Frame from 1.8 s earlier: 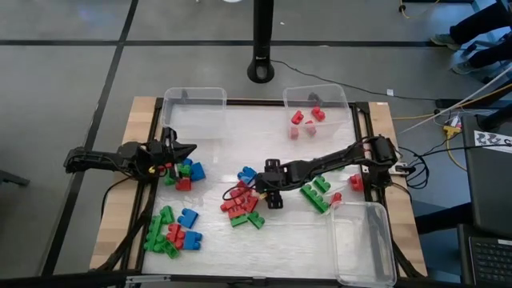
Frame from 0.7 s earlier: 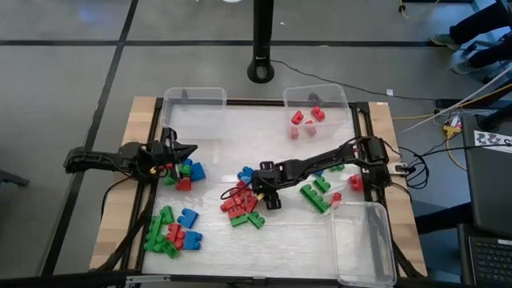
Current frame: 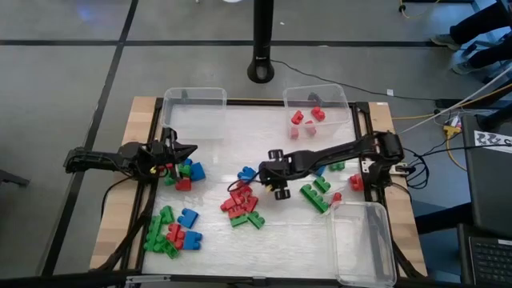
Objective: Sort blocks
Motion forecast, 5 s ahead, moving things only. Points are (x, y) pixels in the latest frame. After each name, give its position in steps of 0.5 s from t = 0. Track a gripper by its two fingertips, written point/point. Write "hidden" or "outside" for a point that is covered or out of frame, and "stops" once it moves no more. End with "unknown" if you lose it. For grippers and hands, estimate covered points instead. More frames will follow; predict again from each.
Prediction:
small red block: (270, 176) (286, 143) (301, 115) (308, 110) (309, 117) (306, 125) stops
red block: (243, 188) (243, 188) (243, 188) (243, 188) (243, 188) (243, 188) (243, 188) (243, 188) (243, 188) (243, 186) (255, 166)
robot's right gripper: (272, 178)/(271, 171) (285, 147)/(285, 139) (302, 121)/(304, 113) (312, 111)/(316, 101) (291, 130)/(294, 117) (272, 145)/(272, 129) (255, 187)/(249, 173) (253, 199)/(247, 191) (249, 196)/(247, 193) (250, 193)/(248, 190) (254, 183)/(254, 183)

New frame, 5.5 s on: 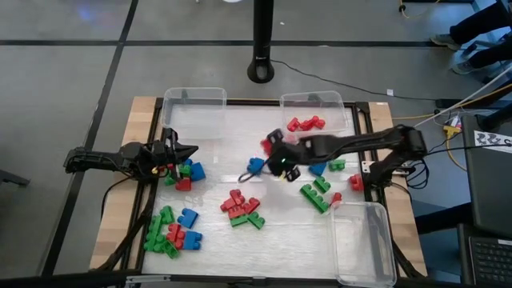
red block: (267, 146) (287, 133) (301, 125) hidden (298, 129) stops
red block: (251, 206) (251, 206) (251, 206) (251, 206) (251, 206) (251, 206) (251, 206) (250, 205) (249, 204) (250, 195) (268, 157)
robot's right gripper: (272, 153)/(272, 153) (302, 116)/(302, 115) (304, 115)/(305, 109) (281, 133)/(281, 120) (262, 171)/(258, 158) (252, 201)/(245, 187) (254, 211)/(246, 198) (254, 208)/(247, 196) (252, 207)/(247, 199) (253, 198)/(249, 191) (271, 158)/(268, 150)

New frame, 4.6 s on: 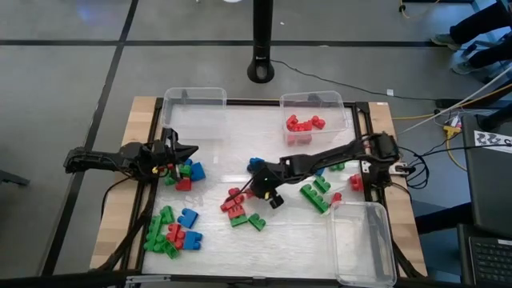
red block: (251, 193) (272, 148) hidden (302, 115) hidden (302, 118) stops
robot's right gripper: (256, 193)/(251, 185) (276, 149)/(274, 139) (301, 114)/(303, 104) (302, 113)/(306, 99) (273, 140)/(273, 121) (250, 184)/(244, 166) (244, 194)/(238, 177) (241, 191)/(236, 172) (239, 202)/(232, 183) stops

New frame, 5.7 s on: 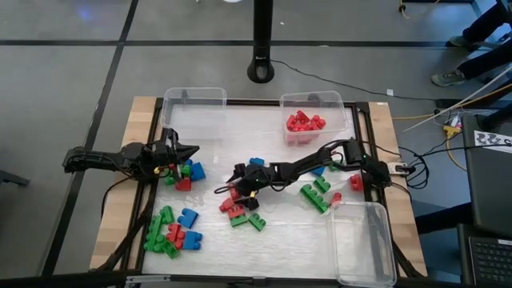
red block: (235, 193) (244, 176) (253, 159) hidden hidden (316, 120) stops
robot's left gripper: (199, 147)/(199, 148) (199, 148)/(199, 148) (199, 148)/(199, 148) (199, 148)/(199, 148) (199, 148)/(200, 148) (201, 149)/(201, 149) (212, 167)/(212, 167) (218, 198)/(218, 198) (215, 220)/(215, 220) (220, 211)/(220, 211) (222, 200)/(222, 200)
robot's right gripper: (233, 202)/(226, 183) (232, 200)/(227, 186) (241, 181)/(237, 167) (283, 129)/(285, 113) (300, 114)/(305, 96) (282, 138)/(281, 118) (260, 177)/(253, 156) (255, 192)/(247, 172) (236, 207)/(229, 189) (231, 208)/(224, 190) (231, 202)/(225, 184)

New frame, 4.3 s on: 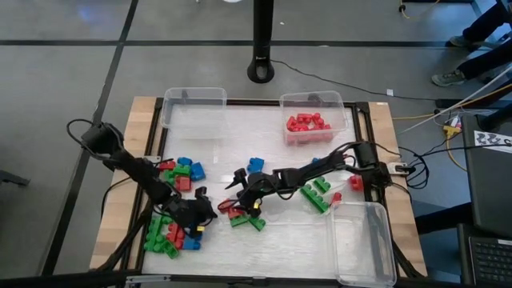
red block: (226, 206) (228, 202) (229, 198) (231, 195) (244, 175) (256, 156) (266, 141) hidden hidden hidden hidden
robot's left gripper: (218, 217)/(218, 217) (221, 203)/(221, 203) (223, 199)/(223, 199) (223, 197)/(223, 197) (223, 198)/(223, 198) (217, 199)/(217, 199) (217, 198)/(217, 198) (217, 199)/(217, 199) (217, 199)/(217, 199) (221, 202)/(221, 202) (223, 209)/(223, 209)
robot's right gripper: (232, 208)/(225, 190) (230, 205)/(224, 187) (232, 203)/(226, 185) (230, 204)/(224, 187) (229, 200)/(227, 194) (239, 183)/(237, 176) (276, 132)/(277, 125) (293, 115)/(296, 107) (282, 133)/(286, 117) (250, 189)/(247, 171) (236, 216)/(231, 199)

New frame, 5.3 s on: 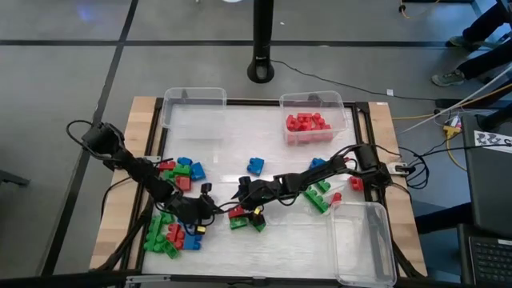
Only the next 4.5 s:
red block: (236, 212) (236, 210) (233, 208) (231, 209) (230, 210) (231, 209) (236, 207) (239, 205) (241, 205) (243, 198)
green block: (238, 222) (238, 230) (238, 234) stops
robot's right gripper: (237, 217)/(232, 201) (238, 213)/(233, 197) (236, 210)/(232, 194) (233, 212)/(228, 196) (233, 211)/(228, 195) (233, 211)/(228, 195) (235, 216)/(229, 200) (238, 214)/(232, 199) (237, 209)/(234, 201) (240, 203)/(237, 194)

